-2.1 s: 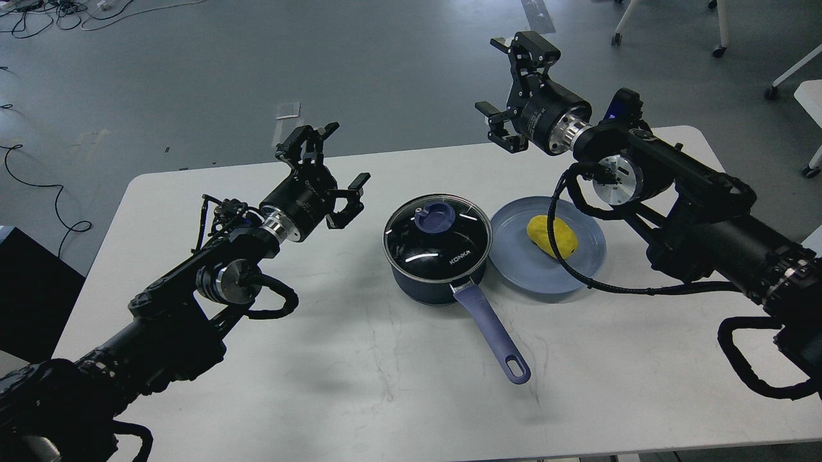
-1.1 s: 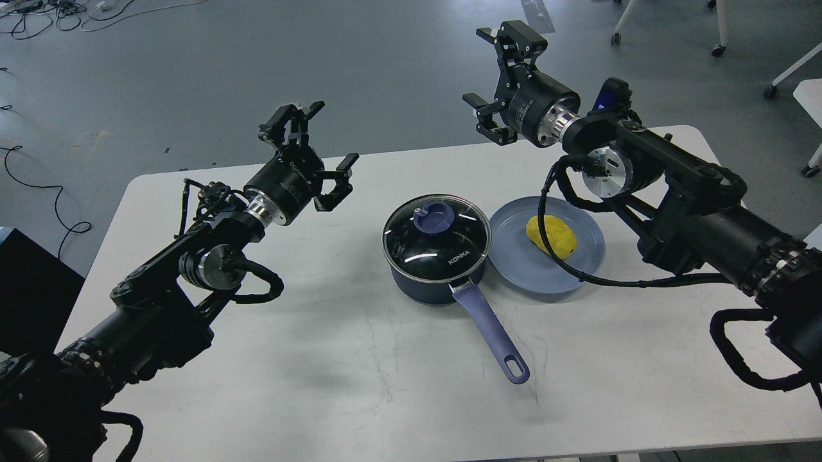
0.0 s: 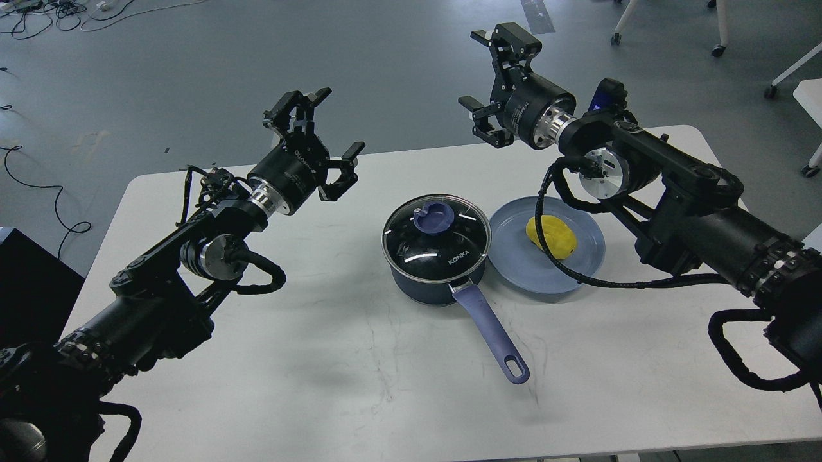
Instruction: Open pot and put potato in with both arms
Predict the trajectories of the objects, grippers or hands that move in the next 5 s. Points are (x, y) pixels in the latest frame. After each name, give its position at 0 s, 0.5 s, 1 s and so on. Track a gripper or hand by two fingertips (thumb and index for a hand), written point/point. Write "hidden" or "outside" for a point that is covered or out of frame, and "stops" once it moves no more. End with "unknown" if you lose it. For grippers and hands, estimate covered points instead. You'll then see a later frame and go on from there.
glass lid with blue knob: (437, 236) (437, 236) (437, 236) (437, 236) (437, 236) (437, 236) (437, 236) (437, 234) (434, 227) (372, 185) (307, 209)
left robot hand: (362, 144)/(329, 90) (409, 150)/(375, 100) (478, 170)/(440, 127) (488, 193)/(450, 155) (464, 198)/(426, 163) (446, 230)/(421, 184) (438, 246)/(423, 204) (433, 243)/(414, 205) (429, 236)/(409, 202) (374, 181)/(334, 166) (312, 201)/(269, 195)
right robot hand: (460, 99)/(473, 33) (501, 96)/(517, 32) (557, 91)/(578, 27) (594, 83)/(620, 20) (601, 80)/(632, 17) (602, 87)/(631, 23) (605, 89)/(632, 26) (607, 94)/(633, 31) (606, 95)/(633, 32) (608, 97)/(634, 34) (609, 103)/(634, 42)
robot's left gripper: (327, 89)/(360, 138) (345, 35)/(351, 81) (486, 121)/(447, 105) (491, 204)/(456, 168) (468, 204)/(434, 171) (463, 231)/(430, 197) (458, 242)/(432, 213) (450, 229)/(442, 221) (447, 224)/(439, 215) (384, 162)/(374, 155) (312, 199)/(302, 194)
robot's right gripper: (471, 33)/(458, 94) (495, 33)/(480, 94) (587, 17)/(563, 77) (624, 16)/(596, 76) (632, 12)/(602, 72) (630, 21)/(602, 81) (633, 23)/(605, 82) (635, 28)/(607, 87) (634, 30)/(606, 88) (630, 28)/(604, 86) (638, 39)/(612, 97)

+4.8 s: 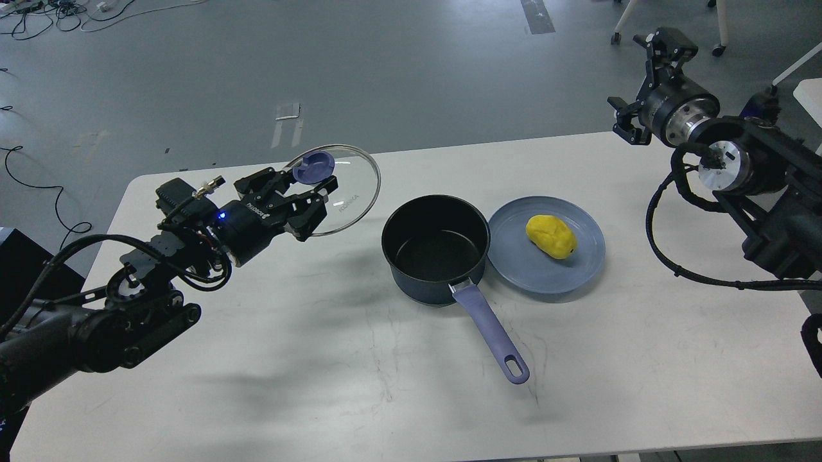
glass lid with blue knob: (329, 189) (284, 231) (269, 272) (276, 283) (269, 286) (273, 289) stops
left robot hand: (334, 182)/(290, 172) (289, 221)/(247, 219) (275, 261)/(235, 263) (281, 273)/(243, 276) (286, 278)/(242, 271) (280, 248)/(237, 238) (255, 186)/(233, 168) (241, 91)/(223, 55) (291, 67)/(249, 13) (320, 99)/(280, 38) (303, 115)/(265, 57)
right robot hand: (610, 99)/(636, 37) (608, 106)/(632, 46) (609, 105)/(632, 45) (611, 104)/(634, 44) (613, 106)/(636, 46) (613, 107)/(635, 46) (610, 104)/(633, 43) (604, 97)/(626, 34) (598, 85)/(611, 22) (575, 87)/(575, 47) (551, 126)/(543, 114)
robot's left gripper: (337, 178)/(327, 172) (291, 217)/(280, 212) (278, 260)/(266, 256) (287, 280)/(268, 275) (292, 279)/(254, 271) (289, 244)/(252, 235) (279, 223)/(241, 214) (202, 0)/(193, 40) (271, 21)/(309, 76) (282, 39)/(321, 94) (260, 52)/(299, 106)
robot's right gripper: (636, 35)/(609, 93) (632, 44)/(608, 100) (632, 42)/(608, 99) (635, 40)/(611, 97) (636, 43)/(612, 100) (637, 44)/(612, 101) (636, 45)/(612, 101) (623, 33)/(601, 92) (606, 31)/(589, 90) (562, 23)/(576, 68) (545, 113)/(583, 122)

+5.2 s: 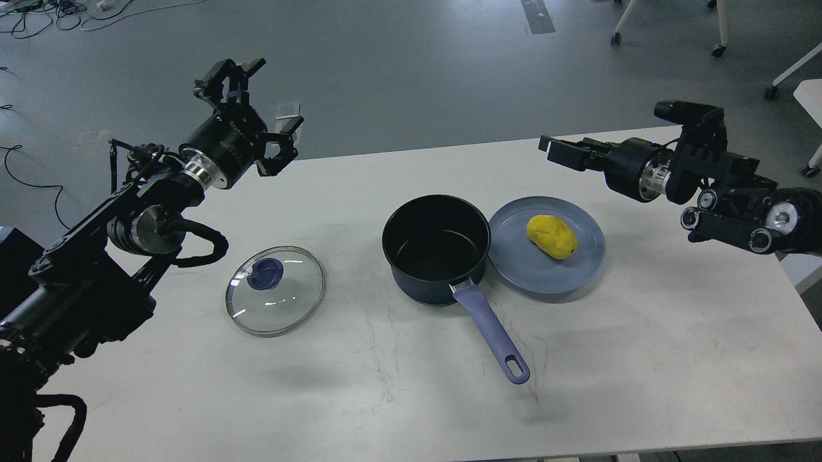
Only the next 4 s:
yellow potato: (551, 236) (551, 236) (550, 235) (545, 235) (545, 235) (543, 157) (500, 183) (455, 212) (437, 236)
left robot hand: (301, 118)/(263, 60) (298, 118)/(259, 60) (285, 116)/(244, 59) (283, 116)/(242, 59) (283, 118)/(242, 62) (284, 119)/(245, 63) (285, 119)/(246, 63) (287, 119)/(247, 64) (292, 118)/(251, 63)
right robot hand: (550, 155)/(541, 141) (538, 222)/(529, 209) (525, 235)/(560, 214) (525, 240)/(556, 222) (525, 240)/(557, 223) (524, 165)/(560, 148) (483, 163)/(521, 144) (442, 163)/(480, 143) (438, 100)/(435, 85)
robot's left gripper: (260, 59)/(298, 111) (256, 59)/(296, 111) (241, 58)/(282, 110) (239, 59)/(280, 110) (239, 61)/(280, 112) (241, 62)/(281, 113) (240, 62)/(280, 113) (239, 61)/(279, 112) (248, 62)/(289, 112)
robot's right gripper: (540, 145)/(579, 148) (529, 214)/(566, 202) (526, 238)/(559, 221) (531, 243)/(542, 236) (539, 243)/(539, 243) (535, 165)/(535, 165) (410, 204)/(410, 203) (403, 242)/(431, 207) (428, 87)/(464, 101)

